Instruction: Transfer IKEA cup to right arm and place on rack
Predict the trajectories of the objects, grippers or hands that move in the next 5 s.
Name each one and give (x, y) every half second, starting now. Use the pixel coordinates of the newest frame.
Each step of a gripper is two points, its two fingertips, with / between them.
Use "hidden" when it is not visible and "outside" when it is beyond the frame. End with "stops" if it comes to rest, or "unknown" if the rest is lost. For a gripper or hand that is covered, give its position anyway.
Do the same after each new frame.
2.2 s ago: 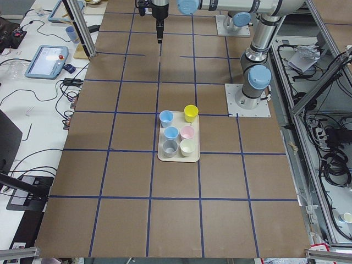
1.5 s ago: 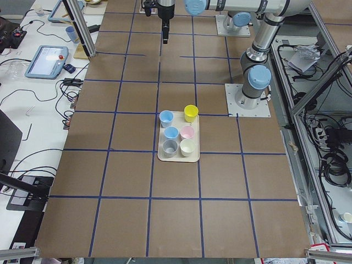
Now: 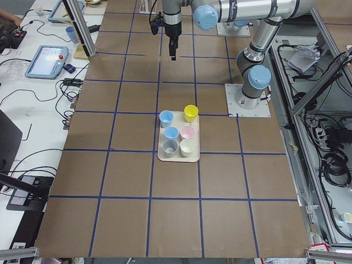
yellow plastic cup: (191, 113) (191, 113) (191, 113) (191, 113) (191, 113) (191, 113) (192, 113) (193, 113) (190, 104) (185, 90) (181, 54)
robot's left gripper: (174, 60)/(176, 49) (182, 87)/(184, 74) (187, 107)/(188, 94) (190, 118)/(192, 105) (193, 122)/(194, 109) (193, 124)/(194, 111) (193, 124)/(194, 112) (193, 121)/(193, 117) (191, 118)/(191, 117) (184, 95)/(184, 95) (181, 61)/(181, 61)

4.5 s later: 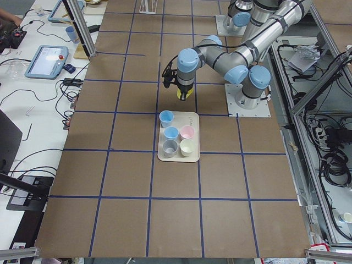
yellow plastic cup: (185, 92) (181, 55) (177, 19) hidden hidden hidden hidden hidden hidden hidden hidden
robot's left gripper: (184, 97)/(184, 96) (181, 63)/(182, 62) (177, 26)/(177, 25) outside outside outside outside outside outside stops

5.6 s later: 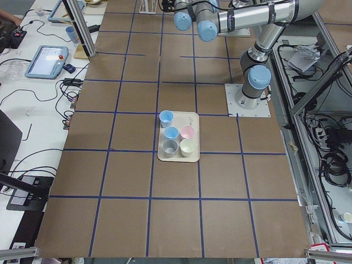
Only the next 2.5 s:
robot's left gripper: outside outside outside outside (180, 1)/outside (181, 21)/(179, 2)

